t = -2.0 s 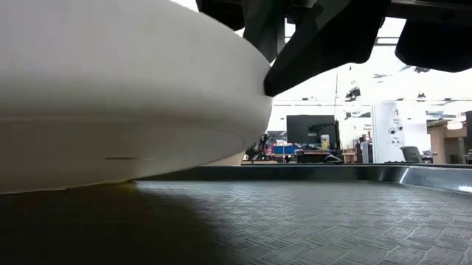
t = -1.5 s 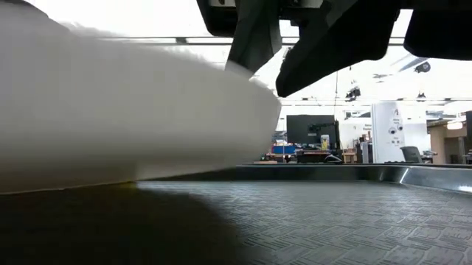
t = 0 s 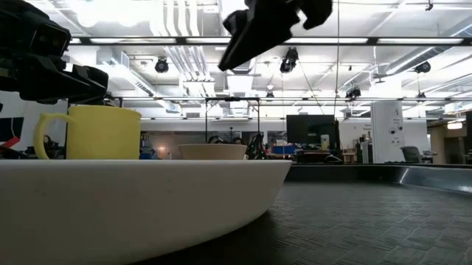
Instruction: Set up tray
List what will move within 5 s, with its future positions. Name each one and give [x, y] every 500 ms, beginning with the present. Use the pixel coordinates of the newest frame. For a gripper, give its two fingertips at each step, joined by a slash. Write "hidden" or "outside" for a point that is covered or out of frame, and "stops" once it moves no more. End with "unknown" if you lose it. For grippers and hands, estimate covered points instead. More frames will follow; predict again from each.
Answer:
white bowl: [213, 157] [213, 157] [213, 157] [213, 157] [213, 157] [213, 157] [213, 157] [213, 157] [213, 156] [222, 157] [233, 157]
robot's right gripper: [228, 69]/[223, 71] [232, 108]/[227, 106] [231, 124]/[229, 121] [236, 126]/[236, 123] [228, 114]/[229, 112] [232, 121]/[232, 118] [241, 129]/[241, 125] [241, 141]/[240, 137] [240, 161]/[236, 155] [237, 168]/[234, 164] [238, 165]/[238, 165]

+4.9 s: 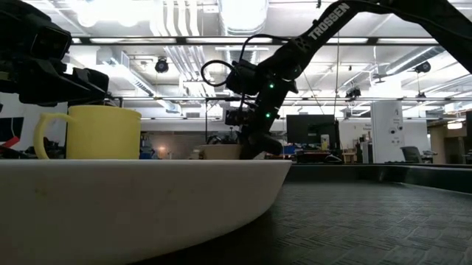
white bowl: [233, 158] [233, 151] [237, 124] [243, 112] [250, 104] [252, 93] [238, 71] [223, 50] [186, 83] [117, 84] [94, 91]
robot's right gripper: [238, 166]/[237, 165] [235, 156]/[235, 156] [235, 126]/[235, 126] [244, 120]/[244, 120] [249, 112]/[249, 112] [269, 100]/[269, 100] [278, 80]/[278, 80] [264, 70]/[264, 70] [235, 107]/[235, 107] [181, 115]/[181, 115] [156, 127]/[156, 127]

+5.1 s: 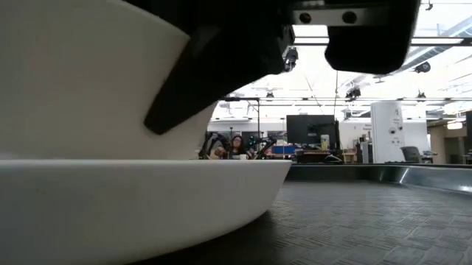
white bowl: [92, 92] [81, 79] [81, 87] [85, 92] [87, 96] [88, 105] [88, 120] [88, 120] [88, 120] [96, 119] [102, 118]
robot's right gripper: [151, 123]/[151, 123] [130, 115]/[130, 115] [130, 124]/[130, 124] [134, 132]/[134, 132] [134, 135]/[134, 135] [136, 135]/[134, 135] [143, 138]/[128, 132] [160, 127]/[136, 121] [178, 102]/[154, 101] [224, 86]/[201, 89] [211, 71]/[196, 75]

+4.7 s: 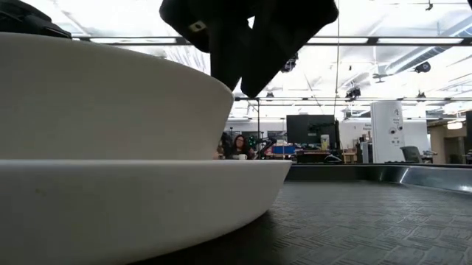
white bowl: [102, 118] [102, 118] [102, 118] [100, 118] [95, 117] [92, 116] stops
robot's right gripper: [246, 94]/[225, 98] [206, 65]/[191, 71] [223, 89]/[215, 92] [255, 114]/[247, 116] [230, 108]/[223, 111] [255, 101]/[249, 105] [276, 93]/[272, 95] [318, 37]/[316, 45] [347, 28]/[345, 38] outside/[464, 22] outside

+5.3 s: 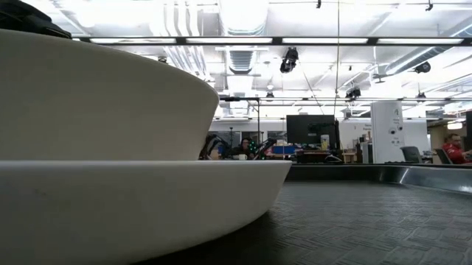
gray cloth napkin: hidden hidden hidden hidden hidden hidden [457, 112] [413, 103] [389, 103] [399, 113] [404, 134]
robot's right gripper: outside outside outside outside outside outside outside [409, 50]/[409, 50] [346, 37]/[346, 37] [389, 28]/[389, 28] outside

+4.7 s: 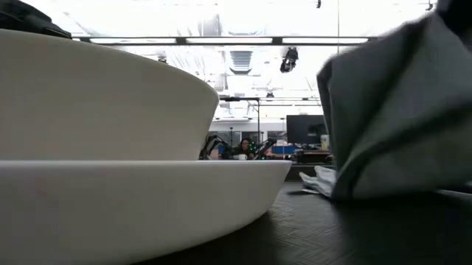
gray cloth napkin: [403, 116] [405, 145] [408, 175] [408, 194] [407, 197] [407, 197] [407, 197] [400, 204] [398, 200] stops
robot's right gripper: [429, 48]/[429, 48] outside outside outside outside [430, 117]/[407, 125] [447, 183]/[423, 181] [425, 204]/[405, 205] [422, 189]/[400, 191] [370, 102]/[375, 113] [401, 133]/[417, 140]

